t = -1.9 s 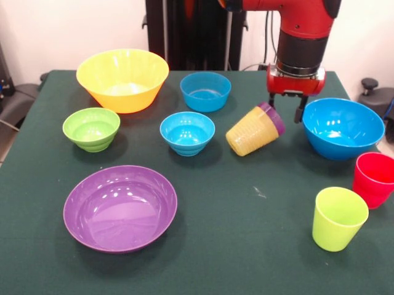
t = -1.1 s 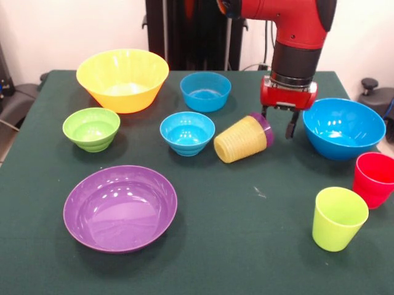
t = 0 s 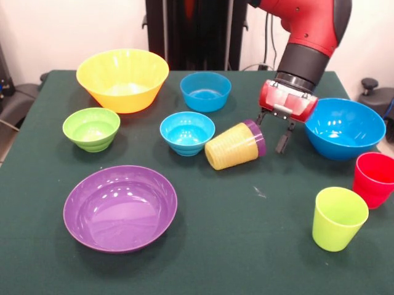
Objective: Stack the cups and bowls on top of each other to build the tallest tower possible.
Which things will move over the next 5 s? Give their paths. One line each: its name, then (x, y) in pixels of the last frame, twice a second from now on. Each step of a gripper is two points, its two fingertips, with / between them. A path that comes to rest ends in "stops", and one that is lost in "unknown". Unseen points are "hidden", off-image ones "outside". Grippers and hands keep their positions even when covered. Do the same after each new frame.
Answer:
orange ribbed cup: (233, 146) (230, 148) (225, 149) (220, 151) (215, 147) (211, 142) (209, 141) (212, 149) (214, 151) (237, 151) (265, 142)
purple cup: (240, 144) (238, 146) (233, 146) (226, 146) (221, 141) (216, 135) (214, 133) (215, 141) (216, 142) (239, 142) (267, 133)
small light blue bowl: (187, 133) (187, 133) (186, 133) (184, 133) (180, 131) (176, 130) stops
gripper: (277, 152)/(257, 144) (276, 156)/(256, 148) (265, 159)/(246, 150) (248, 163)/(230, 153) (233, 154)/(230, 153) (228, 149)/(228, 149) (226, 147)/(226, 147) (230, 155)/(230, 155) (232, 156)/(232, 156) (256, 154)/(256, 154) (283, 145)/(283, 145)

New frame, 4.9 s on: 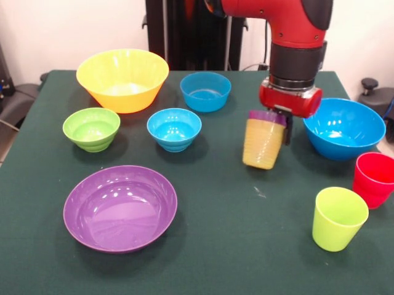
orange ribbed cup: (263, 143) (277, 127) (277, 103) (270, 77) (266, 73) (269, 77) (274, 79) (277, 81) (281, 85) (285, 92) (286, 100)
purple cup: (265, 135) (279, 119) (279, 95) (272, 68) (268, 64) (271, 67) (276, 70) (279, 72) (283, 76) (287, 83) (288, 91)
gripper: (283, 145)/(283, 145) (297, 127)/(297, 127) (294, 101)/(294, 101) (288, 77)/(288, 77) (284, 75)/(284, 75) (289, 80)/(289, 80) (293, 81)/(293, 81) (296, 84)/(296, 84) (300, 87)/(300, 87) (304, 95)/(304, 95) (306, 103)/(306, 103)

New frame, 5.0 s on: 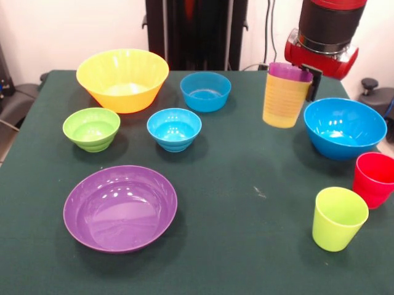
orange ribbed cup: (286, 100) (288, 104) (293, 104) (301, 104) (314, 118) (315, 128) (325, 131) (339, 127) (341, 113) (329, 107) (323, 119)
purple cup: (288, 90) (289, 95) (295, 95) (303, 96) (316, 109) (317, 119) (327, 122) (341, 118) (344, 103) (333, 96) (328, 108)
gripper: (306, 102)/(306, 102) (307, 106)/(307, 106) (311, 105)/(311, 105) (323, 106)/(323, 106) (335, 120)/(335, 120) (336, 130)/(336, 130) (345, 133)/(345, 133) (363, 128)/(363, 128) (369, 111)/(369, 111) (351, 110)/(351, 110) (347, 125)/(347, 125)

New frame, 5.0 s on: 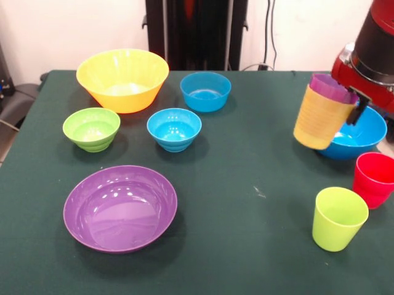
orange ribbed cup: (323, 119) (334, 140) (344, 148) (352, 146) (367, 140) (376, 147) (364, 162) (354, 173) (360, 180) (364, 186) (359, 191)
purple cup: (328, 108) (339, 128) (349, 137) (357, 134) (371, 128) (381, 134) (369, 149) (360, 161) (365, 168) (369, 175) (364, 180)
gripper: (346, 124)/(346, 124) (358, 147)/(358, 147) (366, 155)/(366, 155) (376, 152)/(376, 152) outside outside (392, 168)/(392, 168) (380, 179)/(380, 179) (384, 186)/(384, 186) (391, 193)/(391, 193) (386, 196)/(386, 196)

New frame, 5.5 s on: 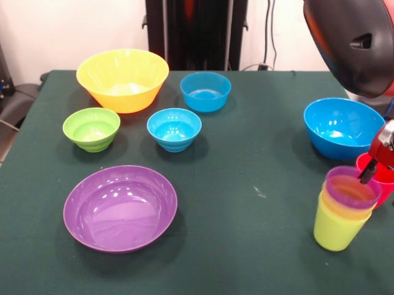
gripper: (393, 206)/(368, 187) (393, 205)/(368, 187) outside/(369, 191) (393, 211)/(367, 192) outside/(367, 187) outside/(368, 182) outside/(372, 183) outside/(376, 187) outside/(373, 188) (393, 195)/(367, 176) (389, 184)/(364, 165)

